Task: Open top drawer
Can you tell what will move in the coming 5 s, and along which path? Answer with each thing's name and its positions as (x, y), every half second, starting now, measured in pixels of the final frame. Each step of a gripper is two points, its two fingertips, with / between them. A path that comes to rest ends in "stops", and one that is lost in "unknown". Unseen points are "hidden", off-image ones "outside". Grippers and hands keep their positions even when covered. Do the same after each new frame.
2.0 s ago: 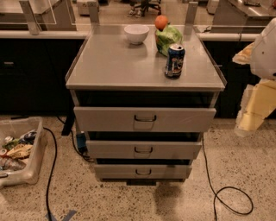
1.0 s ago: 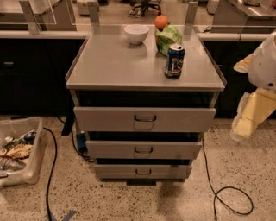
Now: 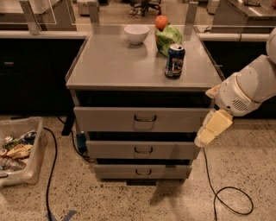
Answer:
robot gripper with yellow fingers: (206, 93)/(198, 144) (193, 96)/(187, 148) (166, 101)/(163, 153) (169, 102)/(164, 153) (172, 109)/(163, 155) (171, 109)/(161, 155) (168, 110)/(157, 158) (168, 108)/(155, 153) (169, 105)/(153, 148) (168, 107)/(152, 149) (168, 108)/(151, 150)

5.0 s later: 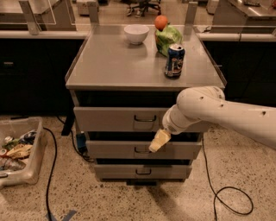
gray top drawer: (145, 116) (145, 116) (145, 116) (145, 116) (145, 116) (145, 116) (145, 116) (145, 118) (145, 121) (145, 124) (145, 125)
robot gripper with yellow fingers: (168, 108)/(151, 150) (165, 104)/(149, 145) (163, 102)/(147, 141) (162, 103)/(147, 141) (161, 104)/(147, 141) (161, 105)/(147, 140) (162, 106)/(148, 141) (163, 108)/(149, 142) (164, 111)/(150, 145) (165, 114)/(151, 149) (166, 118)/(153, 154)

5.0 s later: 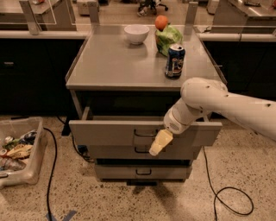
gray top drawer: (145, 125) (145, 133) (145, 133) (145, 133) (145, 133) (145, 134) (145, 134) (145, 138) (145, 145) stops
robot gripper with yellow fingers: (166, 118)/(153, 154) (177, 129)/(163, 168) (179, 132)/(166, 171) (187, 137)/(176, 177) (189, 136)/(177, 177) (186, 134)/(174, 175) (183, 138)/(172, 179) (183, 142)/(173, 184) (187, 147)/(178, 190) (190, 151)/(183, 198) (199, 156)/(196, 205)

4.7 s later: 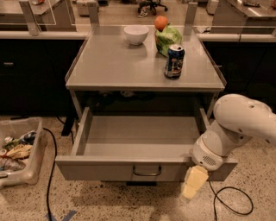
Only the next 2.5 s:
robot gripper with yellow fingers: (191, 152)/(184, 200) (203, 158)/(202, 208) (199, 154)/(198, 205) (187, 152)/(185, 202) (185, 157)/(184, 208) (187, 159)/(187, 211)

